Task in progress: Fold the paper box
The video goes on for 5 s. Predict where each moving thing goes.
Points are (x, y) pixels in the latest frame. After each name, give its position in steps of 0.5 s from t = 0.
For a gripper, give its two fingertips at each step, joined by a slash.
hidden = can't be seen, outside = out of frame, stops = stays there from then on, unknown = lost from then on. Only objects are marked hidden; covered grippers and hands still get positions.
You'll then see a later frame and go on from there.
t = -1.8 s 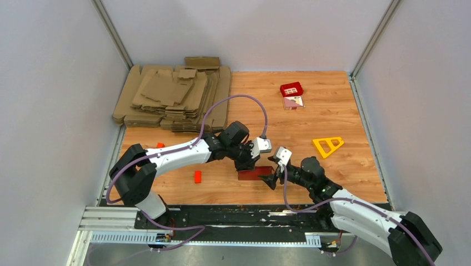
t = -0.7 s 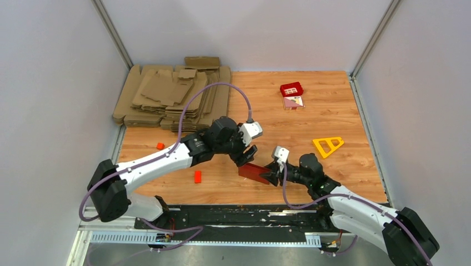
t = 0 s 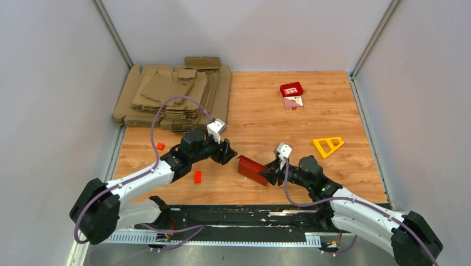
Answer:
robot's left gripper: (228, 146)/(237, 153) (238, 152)/(242, 157) (241, 157)/(241, 158) (242, 159)/(242, 159) (244, 160)/(244, 160) (244, 161)/(244, 161) (246, 161)/(246, 161) (246, 162)/(247, 164) (242, 156)/(246, 163) (246, 157)/(247, 159) (248, 160)/(248, 160)

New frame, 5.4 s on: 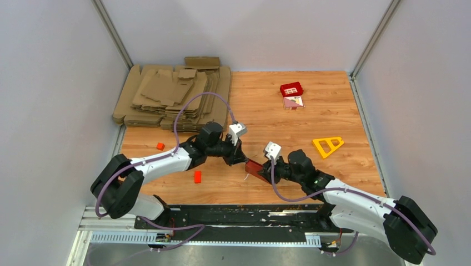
robot's left gripper: (248, 160)/(248, 160) (248, 161)/(248, 161) (248, 162)/(248, 162) (243, 164)/(248, 170) (244, 150)/(252, 157) (249, 153)/(253, 156) (243, 157)/(248, 160) (241, 154)/(249, 159) (243, 157)/(250, 161) (245, 155)/(251, 159) (247, 159)/(250, 161)

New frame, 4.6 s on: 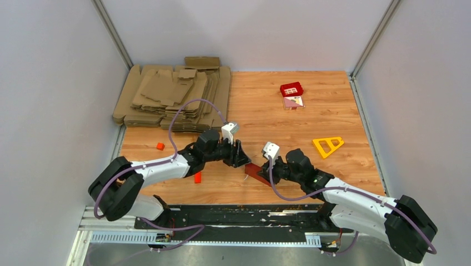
robot's right gripper: (257, 172)/(260, 168) (257, 172)/(260, 168) (257, 175)/(263, 165) (260, 172)/(270, 159) (266, 172)/(278, 164) (265, 173)/(273, 168) (262, 175)/(275, 166) (274, 173)/(286, 171) (278, 174)/(286, 174) (275, 172)/(280, 172) (277, 171)/(278, 172)

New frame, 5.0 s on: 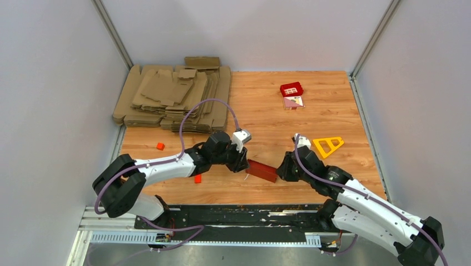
robot's left gripper: (247, 164)/(250, 166) (248, 165)/(250, 167) (248, 166)/(250, 168) (248, 165)/(250, 167) (248, 166)/(249, 168) (247, 164)/(250, 167) (244, 151)/(253, 159) (249, 149)/(259, 155) (253, 153)/(257, 155) stops

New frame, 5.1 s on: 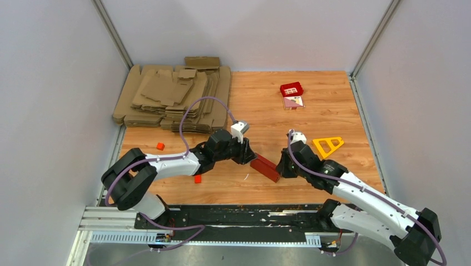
red paper box: (266, 168) (266, 167) (265, 166) (263, 166) (264, 164) (265, 162) (266, 160) (266, 156) (267, 150) (268, 151) (269, 154)
robot's left gripper: (253, 154)/(256, 156) (248, 160)/(251, 161) (245, 160)/(249, 162) (255, 145)/(255, 145) (254, 150)/(254, 150) (250, 147)/(252, 148) (254, 146)/(254, 146) (253, 157)/(253, 157) (251, 158)/(251, 158) (253, 163)/(253, 163) (255, 165)/(255, 165)
robot's right gripper: (277, 169)/(277, 169) (276, 168)/(276, 168) (276, 170)/(276, 170) (275, 170)/(276, 170) (275, 170)/(276, 170) (268, 155)/(268, 155) (268, 159)/(269, 159) (274, 155)/(275, 155) (275, 160)/(276, 159) (268, 133)/(269, 133) (264, 134)/(264, 134)

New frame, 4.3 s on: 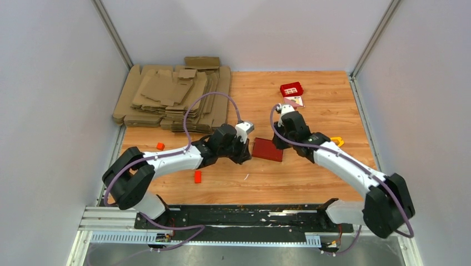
red paper box: (268, 150) (269, 153) (269, 156) (270, 158) (265, 159) (261, 159) (262, 159) (264, 156) (290, 125) (317, 103) (340, 98)
robot's left gripper: (251, 158)/(251, 158) (254, 166)/(254, 166) (258, 160)/(258, 160) (255, 159)/(255, 159) (252, 152)/(252, 152) (240, 155)/(240, 155) (223, 143)/(227, 145) (210, 144)/(217, 147) (212, 143)/(220, 146) (215, 146)/(222, 149) (217, 150)/(224, 154)
robot's right gripper: (273, 141)/(274, 141) (265, 130)/(266, 130) (264, 141)/(264, 141) (269, 143)/(269, 143) (259, 155)/(260, 155) (258, 157)/(269, 154) (253, 162)/(267, 156) (261, 158)/(267, 155) (292, 129)/(297, 128) (314, 111)/(318, 110) (340, 104)/(344, 102)

